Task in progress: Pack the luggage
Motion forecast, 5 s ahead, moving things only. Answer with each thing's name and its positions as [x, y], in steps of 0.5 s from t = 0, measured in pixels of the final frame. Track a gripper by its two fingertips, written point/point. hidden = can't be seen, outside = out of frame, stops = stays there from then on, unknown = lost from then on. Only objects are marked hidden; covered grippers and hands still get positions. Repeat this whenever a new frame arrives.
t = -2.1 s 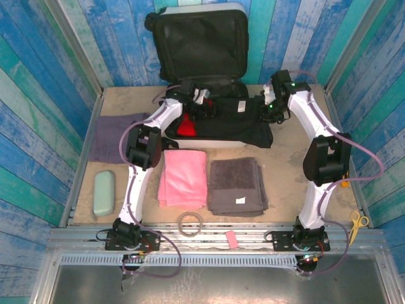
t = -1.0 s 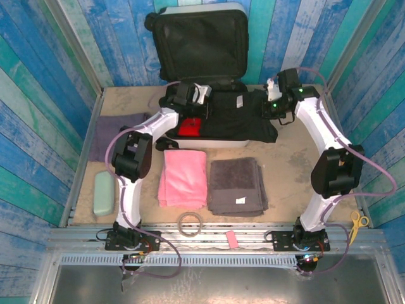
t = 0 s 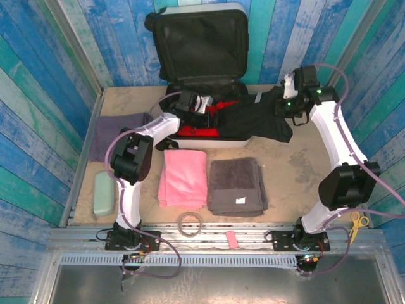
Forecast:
black garment: [256, 117] [256, 116] [253, 111] [239, 98] [217, 103] [201, 110] [205, 116] stops
robot's left gripper: [211, 123]/[224, 123] [221, 133]/[233, 129] [233, 127]/[233, 126] [213, 99]/[214, 99] [180, 90]/[180, 89] [178, 118]/[178, 118] [170, 124]/[180, 121] [172, 97]/[179, 96] [185, 116]/[185, 116] [195, 108]/[200, 107] [178, 90]/[186, 90]
robot's right gripper: [273, 111]/[275, 111] [272, 110]/[274, 111] [266, 104]/[268, 104] [257, 85]/[258, 85] [215, 78]/[216, 78] [215, 103]/[216, 103] [228, 110]/[239, 112] [237, 95]/[247, 95] [233, 109]/[234, 109] [231, 107]/[232, 107] [234, 88]/[238, 87]

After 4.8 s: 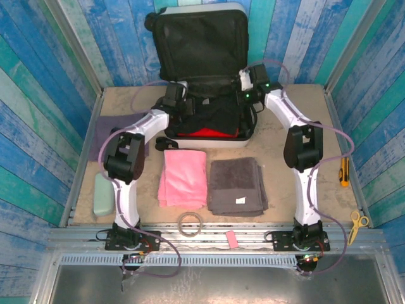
folded gray towel: [237, 187] [237, 187] [237, 187] [237, 187] [237, 187] [237, 187] [237, 187] [237, 187] [237, 187] [240, 182] [245, 178]
robot's left gripper: [182, 104]/[195, 103] [186, 89]/[186, 89] [180, 110]/[180, 110] [186, 115]/[191, 115] [171, 91]/[184, 90] [162, 120]/[177, 118] [174, 137]/[191, 136] [202, 160]/[221, 160] [210, 178]/[229, 177] [212, 180]/[230, 179] [215, 181]/[233, 178]
robot's right gripper: [233, 100]/[237, 99] [231, 91]/[234, 91] [232, 102]/[234, 102] [232, 103]/[235, 103] [246, 87]/[247, 88] [233, 104]/[234, 104] [228, 106]/[236, 105] [247, 101]/[265, 101] [247, 168]/[254, 168] [248, 175]/[251, 176] [255, 168]/[259, 168]

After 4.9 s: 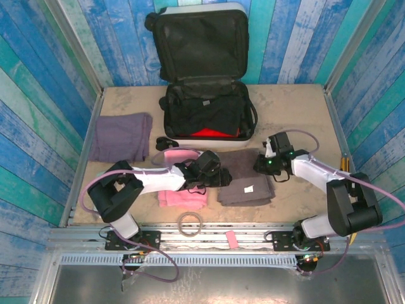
folded purple cloth: [121, 138] [121, 138] [121, 138] [121, 138] [121, 138] [121, 138] [123, 136] [128, 131] [140, 121] [145, 100] [161, 95]
robot's left gripper: [212, 181]/[231, 179] [224, 178]/[241, 174] [219, 175]/[237, 173] [135, 138]/[155, 127] [96, 162]/[108, 145] [95, 171]/[104, 154] [99, 163]/[106, 149] [105, 145]/[106, 143] [123, 115]/[125, 114] [132, 83]/[135, 84] [138, 81]/[142, 83]
robot's right gripper: [254, 167]/[258, 168] [259, 162]/[267, 164] [259, 164]/[268, 165] [258, 144]/[271, 144] [252, 145]/[265, 144] [250, 141]/[264, 139] [249, 141]/[263, 140] [251, 140]/[264, 139] [248, 128]/[258, 125] [233, 112]/[243, 103] [212, 120]/[218, 103]

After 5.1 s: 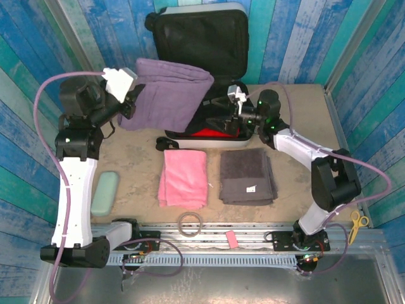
folded purple cloth: [165, 95] [177, 99] [190, 102] [202, 106] [209, 111] [208, 111] [208, 114] stops
robot's left gripper: [140, 81]/[143, 83] [144, 82]/[147, 85] [148, 85]/[151, 88] [182, 99]/[184, 102] [191, 104]/[194, 106] [181, 91]/[194, 100] [167, 86]/[186, 91] [190, 117]/[191, 117] [188, 116]/[194, 116] [170, 100]/[191, 102] [209, 165]/[226, 168]
robot's right gripper: [208, 120]/[213, 102] [199, 117]/[199, 96] [200, 104]/[200, 103] [226, 95]/[226, 95] [230, 101]/[231, 101] [229, 93]/[239, 92] [229, 87]/[235, 85] [225, 99]/[227, 99] [226, 99]/[235, 97] [261, 105]/[277, 106] [261, 155]/[275, 159]

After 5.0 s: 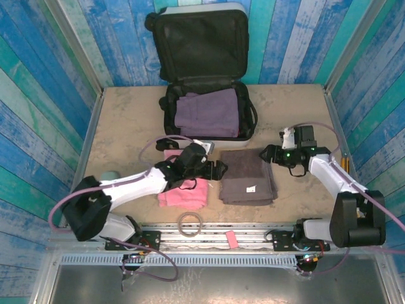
folded gray towel: [247, 177] [247, 177] [247, 177] [249, 167] [252, 153] [236, 122] [223, 107] [220, 104] stops
robot's left gripper: [209, 165]/[226, 168] [217, 172]/[233, 170] [224, 173]/[234, 170] [231, 172]/[233, 171] [241, 159]/[243, 160] [220, 117]/[223, 117] [211, 98]/[213, 98] [199, 99]/[205, 98] [191, 98]/[206, 97] [195, 86]/[202, 85] [202, 100]/[205, 99]
robot's right gripper: [261, 155]/[275, 159] [258, 157]/[271, 161] [255, 157]/[265, 160] [255, 160]/[256, 161] [254, 145]/[256, 144] [241, 100]/[243, 99] [226, 86]/[228, 86] [220, 85]/[228, 85] [226, 84]/[237, 83] [219, 76]/[222, 75] [220, 94]/[222, 94]

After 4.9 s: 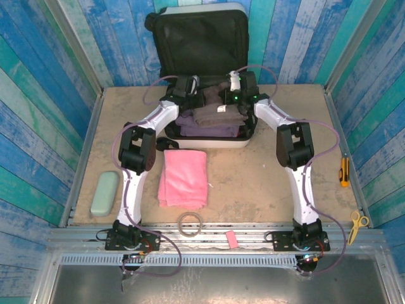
folded pink towel: [184, 179] [184, 179] [184, 179] [184, 179] [184, 178] [183, 161] [182, 141] [186, 121] [191, 109] [191, 107] [191, 105]
robot's left gripper: [201, 100]/[205, 100] [185, 99]/[204, 97] [149, 121]/[170, 116] [158, 170]/[176, 163] [162, 170]/[180, 163] [172, 169]/[179, 167] [176, 142]/[177, 142] [185, 98]/[187, 98] [189, 91]/[191, 91] [183, 95]/[195, 92] [175, 86]/[191, 82]
robot's right gripper: [220, 94]/[221, 94] [221, 87]/[233, 86] [225, 110]/[237, 108] [203, 162]/[215, 160] [195, 167]/[208, 166] [188, 168]/[194, 166] [182, 142]/[183, 142] [190, 98]/[191, 97] [195, 90]/[196, 90] [196, 89]/[207, 86] [200, 82]/[213, 78]

